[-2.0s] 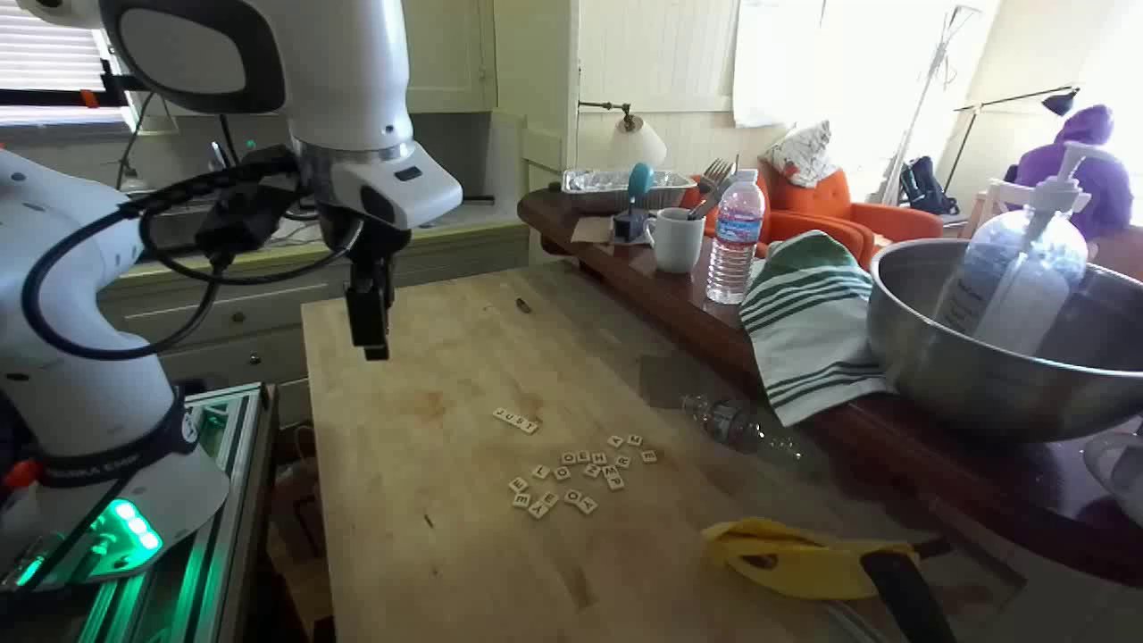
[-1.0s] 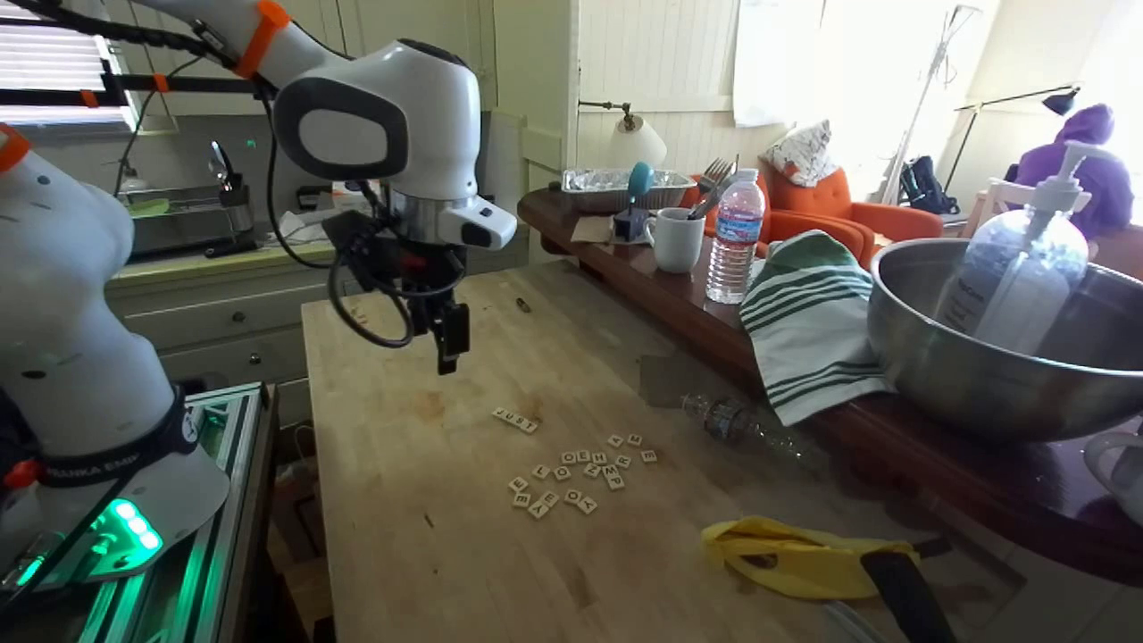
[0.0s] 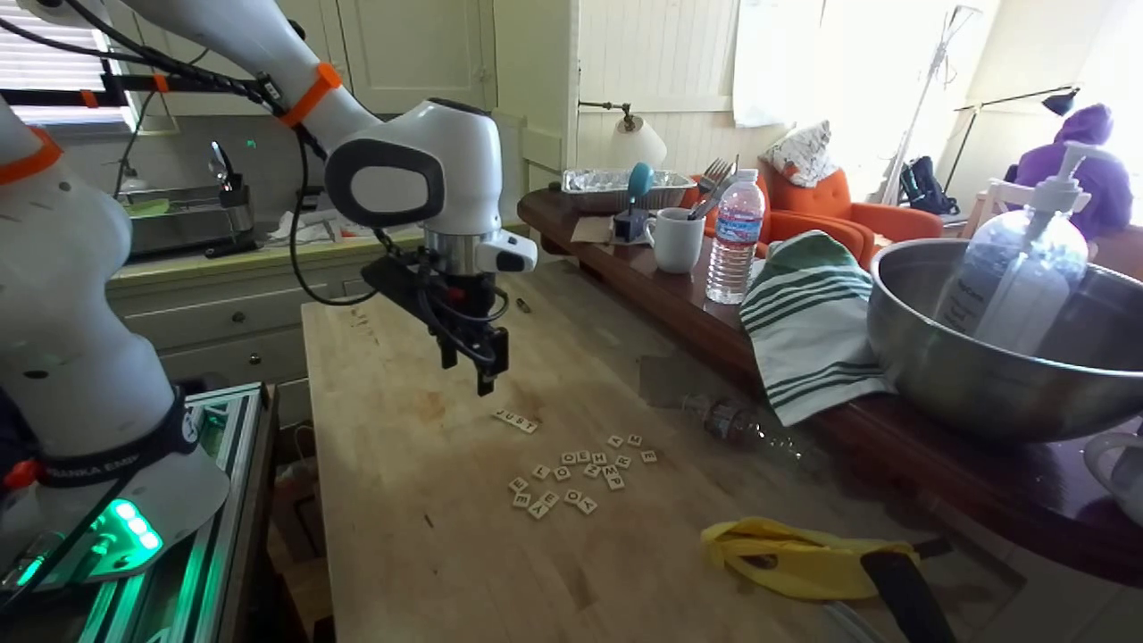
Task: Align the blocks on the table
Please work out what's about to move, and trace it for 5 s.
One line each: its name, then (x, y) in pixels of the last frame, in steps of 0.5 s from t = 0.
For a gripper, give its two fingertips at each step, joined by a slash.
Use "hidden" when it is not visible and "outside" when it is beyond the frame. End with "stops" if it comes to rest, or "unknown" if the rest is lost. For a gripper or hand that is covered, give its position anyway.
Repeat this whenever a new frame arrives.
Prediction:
cream letter tile: (500, 413) (500, 413) (500, 413) (500, 413) (500, 413) (500, 413) (500, 413) (497, 417) (492, 422) (483, 449) (474, 489)
gripper: (486, 392)/(451, 367) (495, 399)/(482, 390) (501, 398)/(501, 398) (500, 399)/(499, 398) (501, 399)/(501, 399) (504, 405)/(504, 405) (506, 400)/(506, 399) (505, 400)/(504, 400) (494, 411)/(494, 411) (488, 441)/(488, 441) (478, 482)/(478, 482)

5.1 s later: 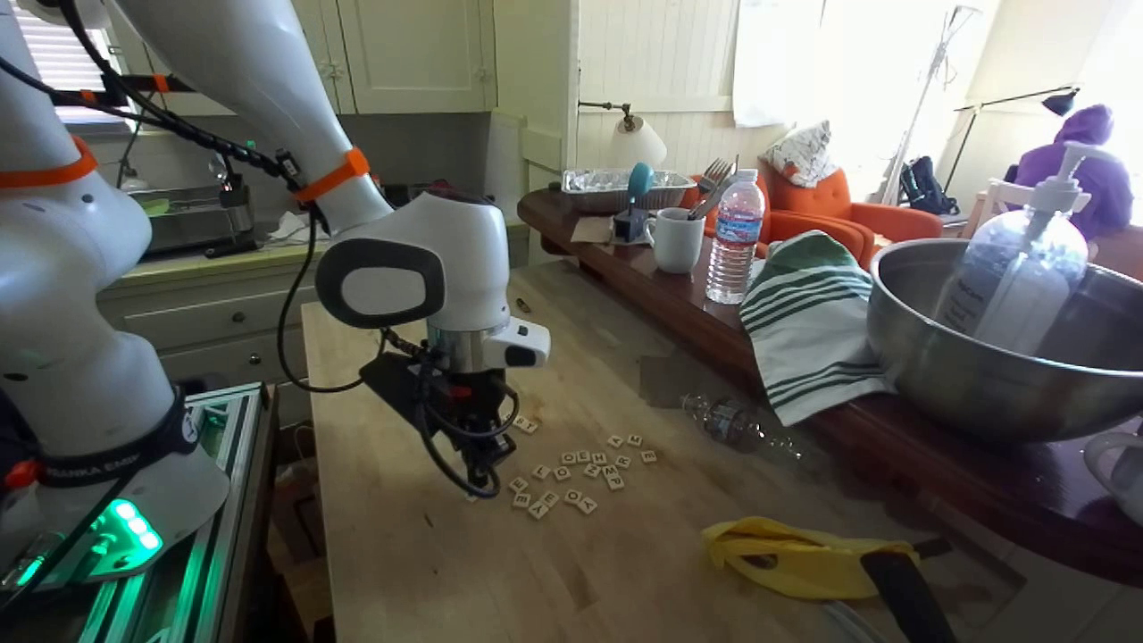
cream letter tile: (541, 472) (541, 472) (541, 472) (541, 472) (541, 472) (541, 472) (541, 472) (538, 470) (525, 464) (521, 461) (510, 447)
gripper: (479, 485)/(479, 485) (509, 483)/(509, 482) (530, 471)/(529, 471) (537, 456)/(537, 456) (541, 472)/(541, 472) (554, 460)/(553, 460) (555, 470)/(555, 470) (550, 467)/(549, 467) (535, 460)/(535, 460) (533, 455)/(532, 455) (519, 442)/(519, 442)

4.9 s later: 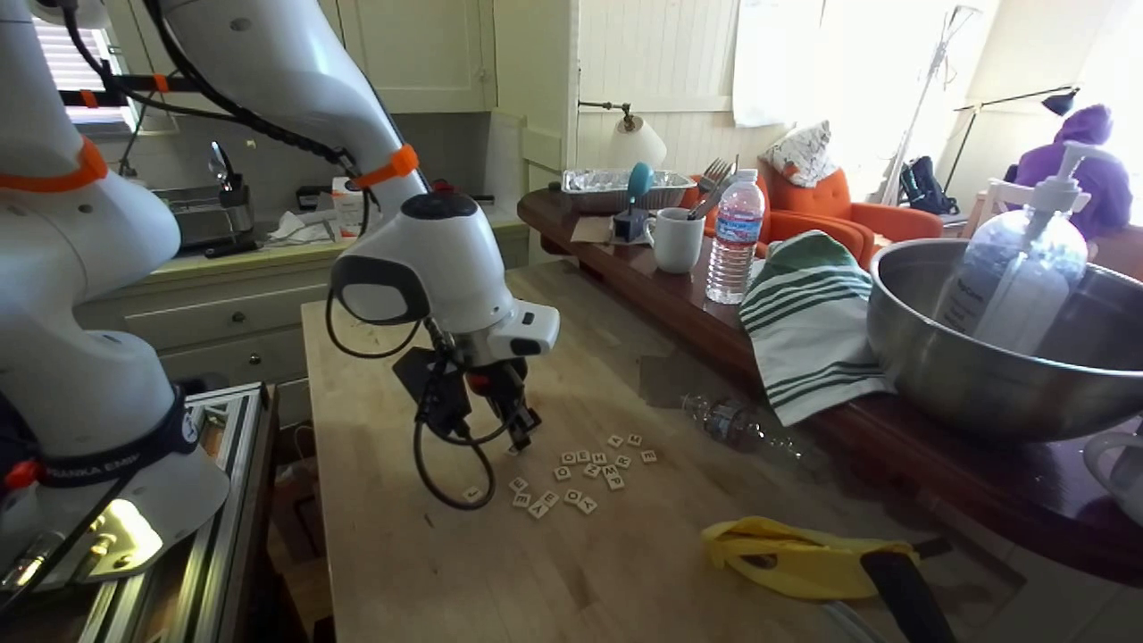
cream letter tile: (513, 450) (504, 438) (497, 431) (490, 424) (488, 420) stops
gripper: (522, 445)/(522, 445) (514, 435)/(513, 434) (505, 428)/(505, 428) (498, 422)/(498, 421) (497, 418)/(497, 418) (496, 413)/(496, 413) (496, 412)/(495, 412) (499, 407)/(499, 406) (499, 409)/(499, 409) stops

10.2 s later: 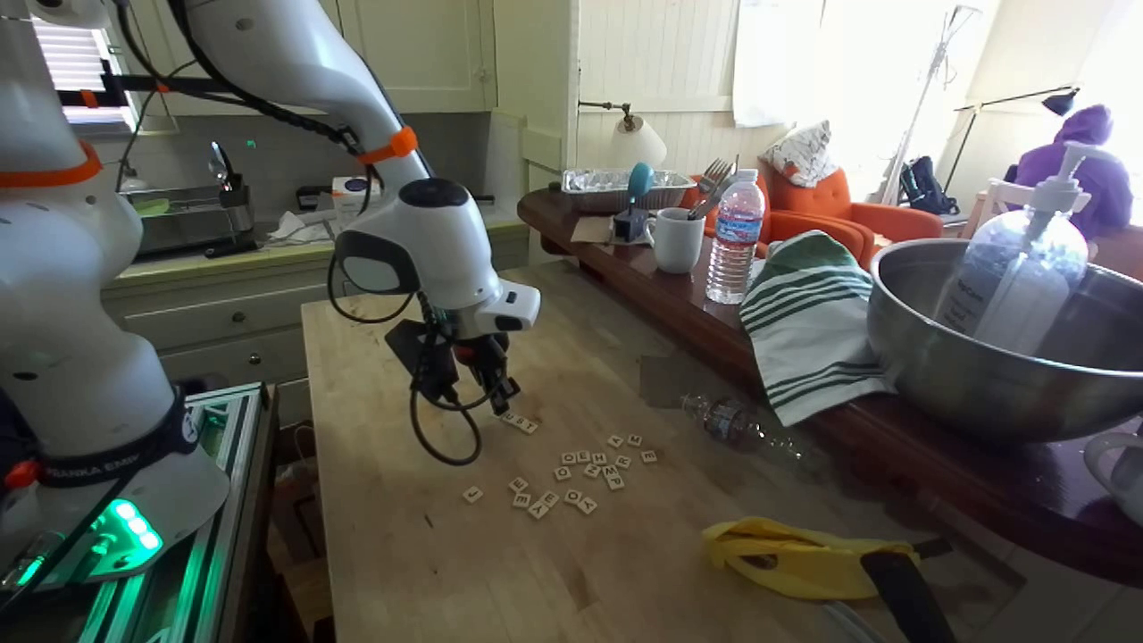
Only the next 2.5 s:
gripper: (502, 410)/(501, 409) (503, 410)/(502, 410) (510, 408)/(510, 407) (518, 404)/(512, 400) (533, 410)/(504, 393) (543, 411)/(499, 394)

